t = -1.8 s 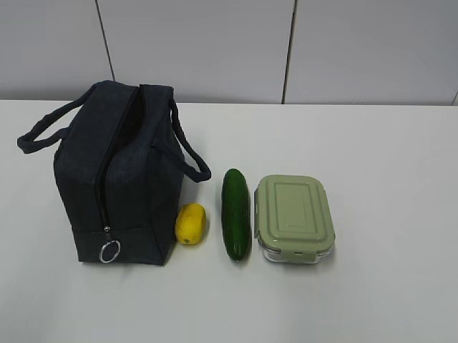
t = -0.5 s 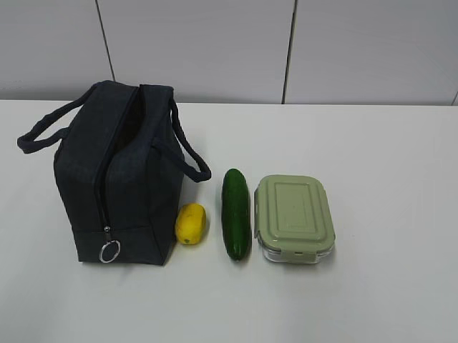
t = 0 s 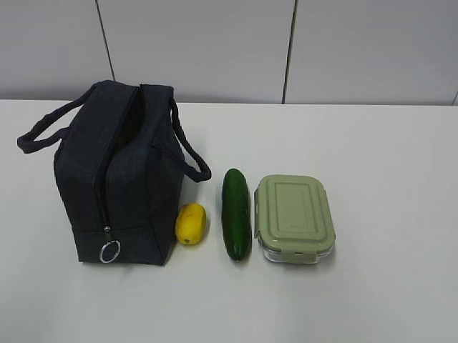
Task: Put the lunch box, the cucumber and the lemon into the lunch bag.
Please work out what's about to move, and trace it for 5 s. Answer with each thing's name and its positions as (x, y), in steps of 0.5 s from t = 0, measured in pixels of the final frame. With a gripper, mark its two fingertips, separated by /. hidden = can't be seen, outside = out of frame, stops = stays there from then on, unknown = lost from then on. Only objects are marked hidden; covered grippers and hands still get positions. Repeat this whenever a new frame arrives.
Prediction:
robot's right gripper: outside (441, 282)/outside (378, 210)/(402, 213) (334, 195)/(351, 204) (342, 195)/(353, 208) (341, 192)/(357, 208) (339, 184)/(355, 199) (331, 190)/(342, 202) (328, 200)/(341, 213) (325, 196)/(339, 213) (319, 200)/(333, 218)

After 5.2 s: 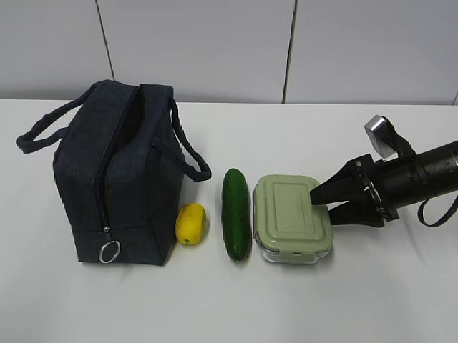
robot's right gripper: (313, 201)/(327, 218) (310, 207)/(324, 225) (307, 200)/(321, 218) (305, 208)/(319, 227) (303, 208)/(315, 227) (303, 208)/(315, 227) (304, 211)/(316, 228) (304, 212)/(314, 227) stops

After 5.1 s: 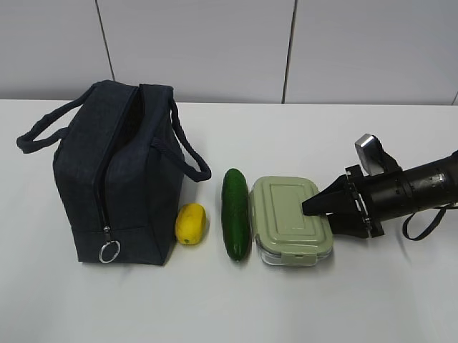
robot's right gripper: (306, 215)/(315, 230) (306, 215)/(316, 231) (310, 212)/(320, 226) (311, 210)/(322, 223) (305, 213)/(319, 228) (304, 212)/(317, 225) stops

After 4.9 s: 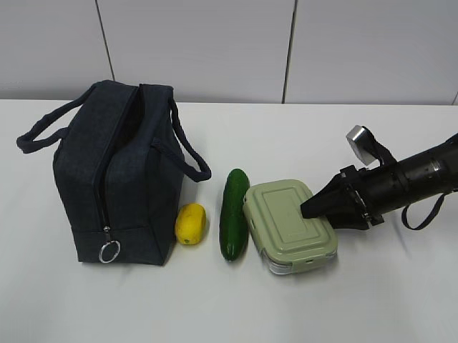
green-lidded lunch box: (291, 226) (291, 226) (293, 225) (295, 223) (296, 220) (296, 219) (296, 219) (296, 218) (296, 218) (296, 214) (296, 207)
robot's right gripper: (304, 214)/(314, 224) (305, 215)/(314, 225) (308, 214)/(318, 224) (309, 211)/(320, 222) (310, 207)/(321, 218) (310, 206)/(321, 217) (310, 206)/(321, 217) (310, 206)/(321, 217) stops

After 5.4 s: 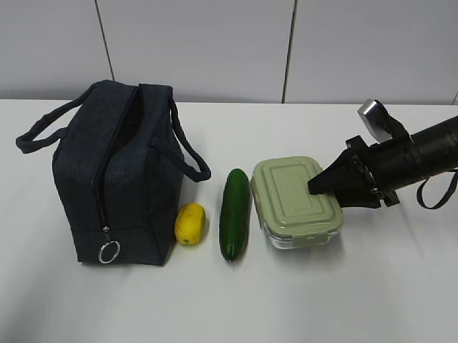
dark navy lunch bag: (118, 174) (118, 174) (118, 174) (118, 174) (118, 174) (120, 174) (137, 173) (132, 161) (126, 148) (150, 148) (167, 151)
green-lidded lunch box: (296, 202) (301, 171) (301, 142) (268, 115) (230, 85) (194, 58) (187, 58) (195, 85) (203, 112) (198, 120) (190, 128)
yellow lemon: (190, 224) (190, 224) (190, 224) (190, 224) (190, 224) (191, 224) (202, 229) (199, 229) stops
robot's left gripper: outside outside outside/(11, 157) (24, 137)/(48, 135) (54, 104)/(79, 102) (94, 127)/(98, 126) (119, 116)/(119, 116) (131, 96)/(131, 96) (136, 82)/(136, 81) (161, 80)/(161, 79) (167, 78)/(167, 77)
robot's right gripper: (311, 190)/(322, 202) (315, 161)/(327, 174) (318, 130)/(328, 145) (296, 99)/(305, 118) (251, 80)/(259, 102) (220, 48)/(230, 72) (214, 50)/(223, 75) (214, 81)/(224, 103) (223, 106)/(235, 122) (217, 110)/(229, 126) (200, 120)/(214, 135)

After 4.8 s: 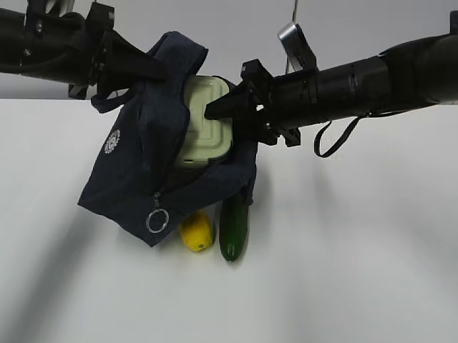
dark navy lunch bag: (167, 149) (165, 155) (162, 155) (158, 155) (154, 154) (150, 155) (148, 155) (147, 156) (152, 157) (163, 161) (163, 161)
green-lidded lunch box: (194, 123) (184, 135) (177, 140) (170, 145) (164, 149) (159, 149) (157, 150) (157, 152) (162, 159) (172, 177) (174, 176)
green cucumber: (235, 214) (235, 214) (237, 213) (240, 211) (245, 211) (258, 213) (263, 214) stops
yellow lemon: (196, 230) (198, 231) (200, 231) (202, 232) (203, 232) (204, 233) (204, 233) (204, 233) (213, 235) (236, 241) (237, 242)
robot's left gripper: (166, 75)/(166, 74) (170, 90)/(170, 90) (173, 88)/(173, 88) (173, 87)/(173, 87) (173, 87)/(173, 87) (173, 87)/(173, 87) (173, 87)/(173, 87) (173, 87)/(173, 87) (173, 87)/(173, 87) (173, 89)/(173, 88) (167, 87)/(167, 86)
robot's right gripper: (207, 115)/(221, 130) (200, 127)/(213, 142) (206, 121)/(219, 135) (184, 124)/(198, 137) (172, 141)/(187, 153) (170, 148)/(184, 161) (167, 148)/(182, 161) (167, 147)/(182, 162) (164, 144)/(179, 160) (161, 139)/(176, 156) (180, 120)/(189, 141)

